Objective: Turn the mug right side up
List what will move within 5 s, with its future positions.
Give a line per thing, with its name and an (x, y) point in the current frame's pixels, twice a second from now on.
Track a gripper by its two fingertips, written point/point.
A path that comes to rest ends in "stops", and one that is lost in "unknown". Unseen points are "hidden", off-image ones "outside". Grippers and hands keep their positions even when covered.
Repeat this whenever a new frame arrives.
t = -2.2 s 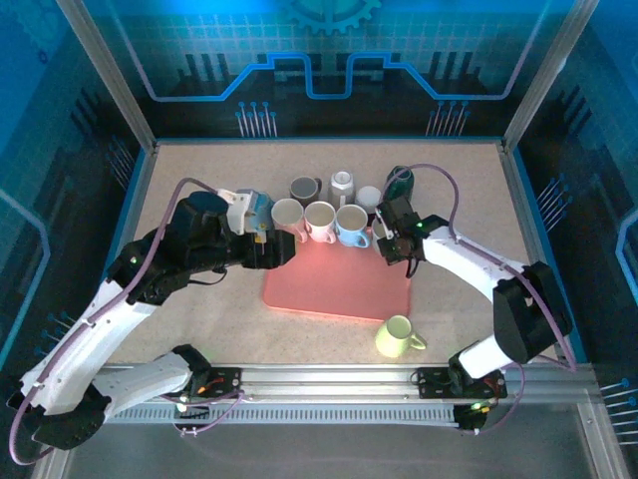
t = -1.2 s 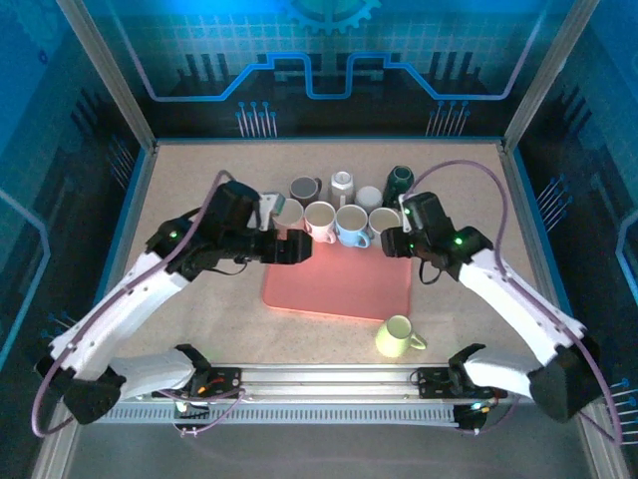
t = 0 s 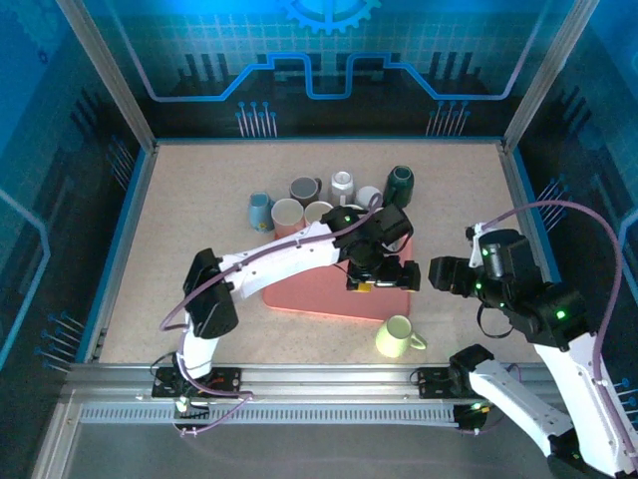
yellow-green mug: (397, 336) (398, 340) (398, 341) (402, 341) (399, 337) (375, 312) (350, 262) (331, 236) (323, 233) (323, 237) (306, 250)
robot's left gripper: (370, 290)/(409, 290) (359, 327)/(397, 317) (364, 343)/(396, 322) (388, 350)/(416, 322) (394, 345)/(412, 325) (360, 317)/(382, 301) (327, 253)/(348, 244) (313, 239)/(329, 245) (306, 236)/(323, 244) (292, 235)/(318, 246) (221, 245)/(259, 241)
robot's right gripper: (435, 265)/(463, 268) (441, 278)/(468, 282) (440, 289)/(466, 294) (437, 295)/(463, 300) (436, 296)/(463, 301) (433, 288)/(459, 293) (394, 264)/(414, 265) (354, 234)/(356, 241) (345, 242)/(344, 245) (345, 249)/(346, 249) (331, 279)/(334, 275)

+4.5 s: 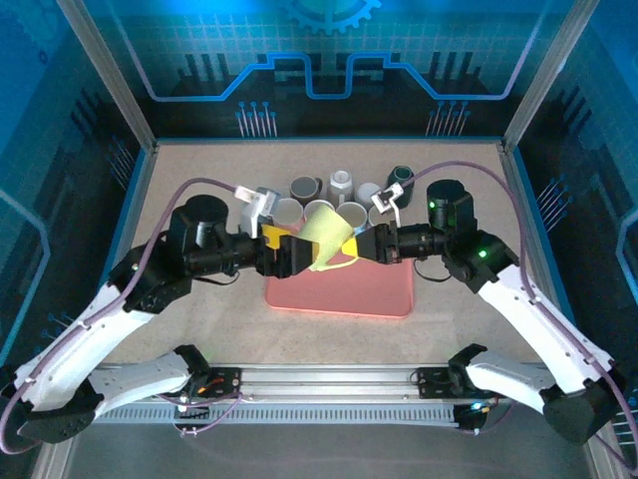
yellow-green mug: (323, 237) (306, 250) (292, 258) (287, 250) (288, 248) (283, 245) stops
robot's left gripper: (293, 235)/(319, 246) (222, 245)/(259, 241) (204, 254)/(244, 251) (200, 259)/(241, 258) (202, 261)/(243, 260) (206, 260)/(247, 259) (224, 243)/(266, 243) (229, 209)/(267, 199) (234, 200)/(266, 188) (240, 205)/(269, 193) (241, 211)/(261, 200)
robot's right gripper: (345, 249)/(346, 250) (331, 279)/(334, 275) (305, 268)/(308, 264) (302, 258)/(305, 255) (298, 260)/(304, 255) (288, 261)/(304, 246) (307, 232)/(328, 217) (356, 233)/(379, 226) (374, 251)/(398, 244) (377, 255)/(401, 249) (374, 257)/(397, 252)

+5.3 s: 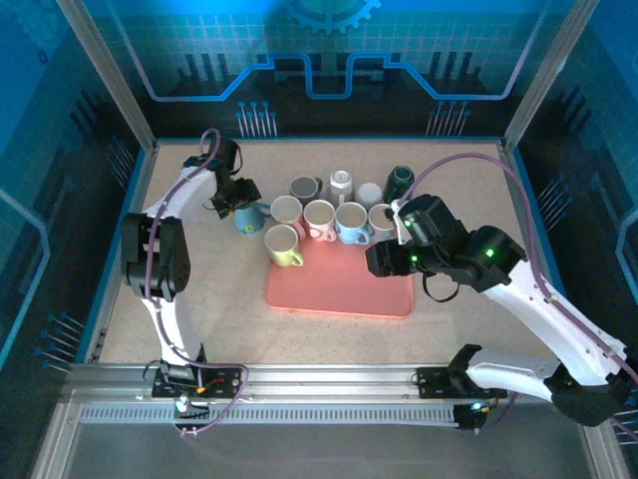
blue flower-patterned mug: (248, 216) (242, 210) (236, 205) (244, 191) (256, 174) (263, 172) (263, 174) (284, 175) (305, 192) (316, 220) (326, 248)
robot's left gripper: (233, 213)/(253, 202) (235, 211)/(250, 203) (224, 204)/(241, 195) (208, 198)/(225, 188) (232, 177)/(245, 175) (241, 175)/(252, 180) (237, 181)/(250, 190) (240, 190)/(262, 208) (227, 226)/(253, 226) (224, 243)/(252, 231) (226, 247)/(252, 232)
robot's right gripper: (371, 258)/(393, 253) (367, 260)/(389, 255) (366, 259)/(387, 253) (345, 237)/(366, 232) (331, 193)/(346, 203) (297, 167)/(303, 190) (278, 181)/(282, 197) (286, 193)/(288, 198) (344, 237)/(348, 234) (354, 282)/(357, 278) (342, 271)/(346, 267)

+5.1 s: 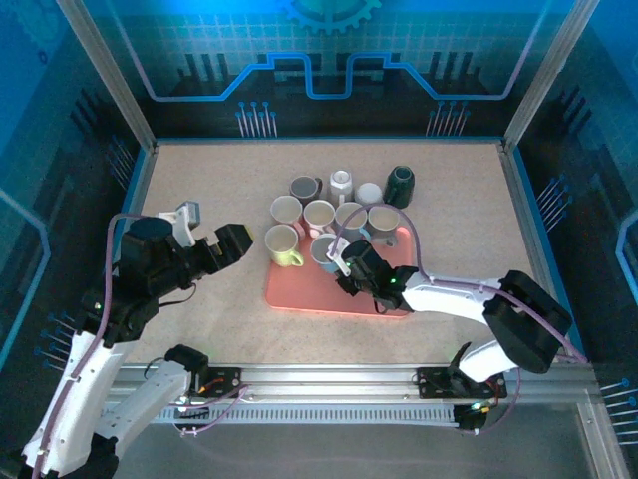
dark grey mug: (306, 193) (306, 193) (306, 193) (306, 193) (306, 193) (306, 193) (303, 191) (298, 182) (286, 146) (297, 162) (297, 190)
robot's left gripper: (226, 247)/(252, 233) (226, 248)/(252, 233) (226, 247)/(255, 233) (245, 214)/(282, 207) (281, 187)/(314, 187) (288, 188)/(319, 188) (284, 188)/(311, 188) (281, 181)/(306, 181) (260, 146)/(287, 140) (279, 157)/(296, 146) (287, 186)/(298, 175)
robot's right gripper: (341, 268)/(345, 265) (329, 264)/(334, 259) (328, 260)/(345, 246) (359, 242)/(380, 229) (385, 263)/(411, 249) (385, 268)/(411, 256) (382, 266)/(408, 255) (381, 266)/(406, 255) (377, 245)/(402, 233) (378, 222)/(400, 209) (370, 224)/(388, 197)

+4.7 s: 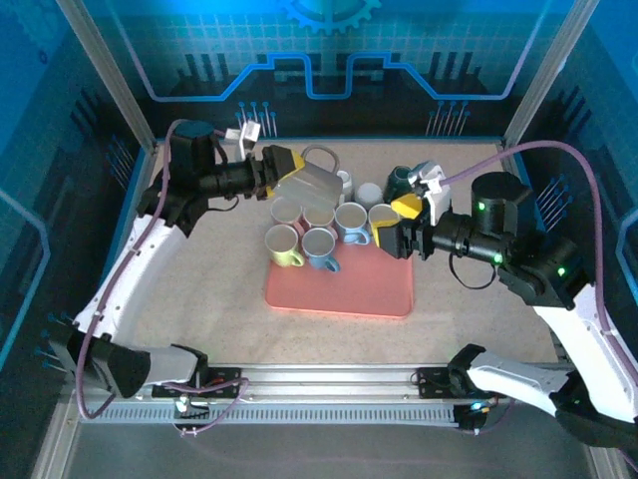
dark grey mug: (308, 182) (290, 196) (259, 180) (262, 186) (266, 192) (289, 185) (343, 240) (362, 260) (368, 265) (362, 258) (358, 255)
robot's left gripper: (291, 177)/(302, 163) (267, 182)/(285, 187) (240, 164)/(268, 192) (251, 178)/(276, 214) (260, 185)/(281, 223) (259, 187)/(288, 234) (235, 206)/(273, 228) (235, 217)/(272, 223) (233, 222)/(269, 224) (233, 225)/(268, 225) (231, 228)/(267, 229)
robot's right gripper: (374, 225)/(393, 207) (362, 210)/(381, 186) (338, 179)/(348, 190) (298, 167)/(303, 191) (293, 193)/(296, 201) (313, 181)/(314, 185) (375, 247)/(378, 243) (375, 275)/(379, 272) (378, 278)/(382, 275) (366, 270)/(370, 268) (354, 268)/(364, 261)

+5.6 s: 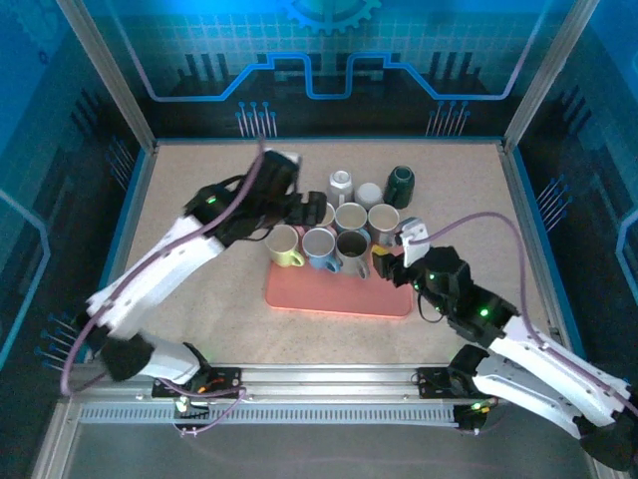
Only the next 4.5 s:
white mug with lettering: (341, 189) (341, 189) (341, 189) (340, 189) (335, 186) (317, 143) (302, 112) (303, 128) (304, 145) (334, 172)
robot's left gripper: (277, 199)/(317, 204) (316, 168)/(351, 166) (318, 181)/(350, 177) (318, 182)/(346, 177) (319, 180)/(340, 175) (306, 145)/(329, 137) (283, 112)/(296, 96) (288, 128)/(291, 114) (288, 136)/(289, 124) (283, 161)/(288, 144)
robot's right gripper: (376, 247)/(397, 236) (395, 243)/(418, 238) (407, 260)/(432, 255) (403, 259)/(427, 255) (405, 260)/(427, 257) (404, 247)/(426, 242) (366, 208)/(382, 206) (332, 170)/(329, 177) (315, 168)/(313, 174) (337, 186)/(337, 186)

